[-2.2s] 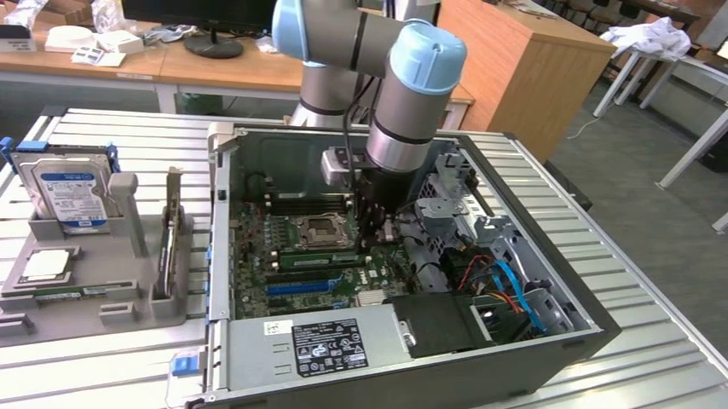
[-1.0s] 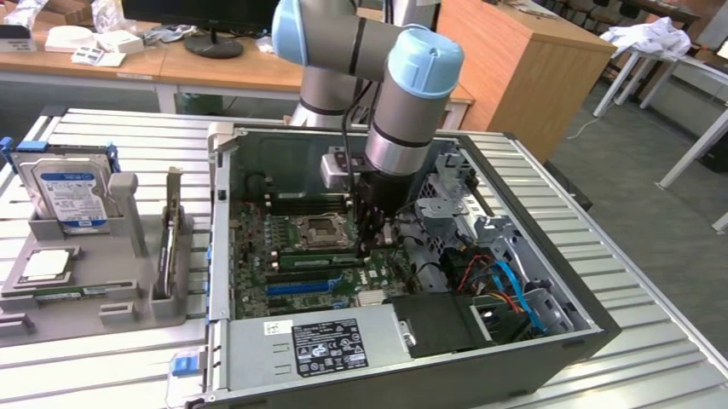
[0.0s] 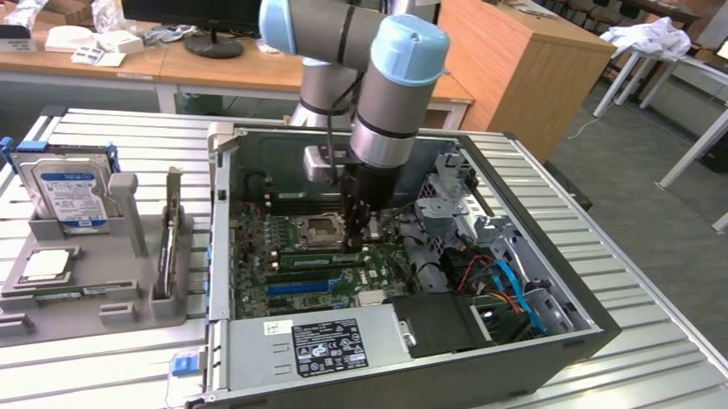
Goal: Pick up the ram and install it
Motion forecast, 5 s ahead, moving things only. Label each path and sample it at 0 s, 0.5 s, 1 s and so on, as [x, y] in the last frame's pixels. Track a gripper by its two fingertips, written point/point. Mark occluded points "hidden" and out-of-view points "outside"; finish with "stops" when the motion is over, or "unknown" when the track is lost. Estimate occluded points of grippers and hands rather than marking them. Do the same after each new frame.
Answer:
black robot gripper: [350, 253]/[350, 249] [335, 254]/[335, 250] [320, 255]/[320, 251] [306, 256]/[306, 251] [296, 257]/[296, 252] [295, 256]/[295, 251] [297, 255]/[297, 250] [299, 254]/[299, 249] [310, 251]/[310, 246] [325, 249]/[325, 244] [339, 245]/[339, 241]

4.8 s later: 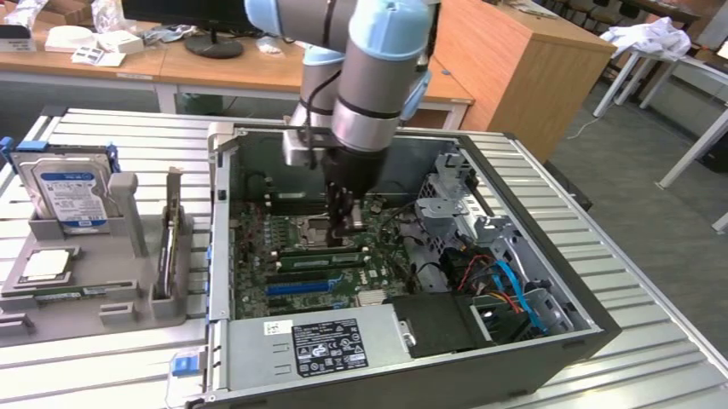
black robot gripper: [333, 248]/[333, 243] [347, 242]/[347, 237] [357, 234]/[356, 230] [361, 223]/[360, 219] [365, 212]/[364, 208] [369, 201]/[368, 197] [373, 190]/[372, 185] stops

